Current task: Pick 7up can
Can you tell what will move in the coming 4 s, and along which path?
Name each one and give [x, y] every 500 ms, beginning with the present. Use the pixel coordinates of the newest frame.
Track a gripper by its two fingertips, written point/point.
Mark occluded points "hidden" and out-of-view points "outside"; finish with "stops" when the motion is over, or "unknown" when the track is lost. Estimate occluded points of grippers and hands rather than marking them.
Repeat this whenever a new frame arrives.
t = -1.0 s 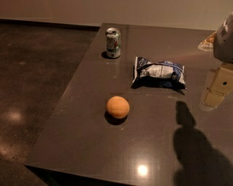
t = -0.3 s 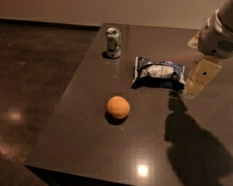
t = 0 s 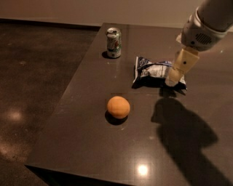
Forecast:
robot gripper: [170, 84]/[177, 40] [152, 70]/[166, 36] [139, 60]/[155, 33] [128, 55]/[144, 32] [116, 53]/[132, 31] [107, 51]/[123, 32] [100, 49]/[116, 31] [103, 46]/[111, 35] [103, 43]/[110, 33]

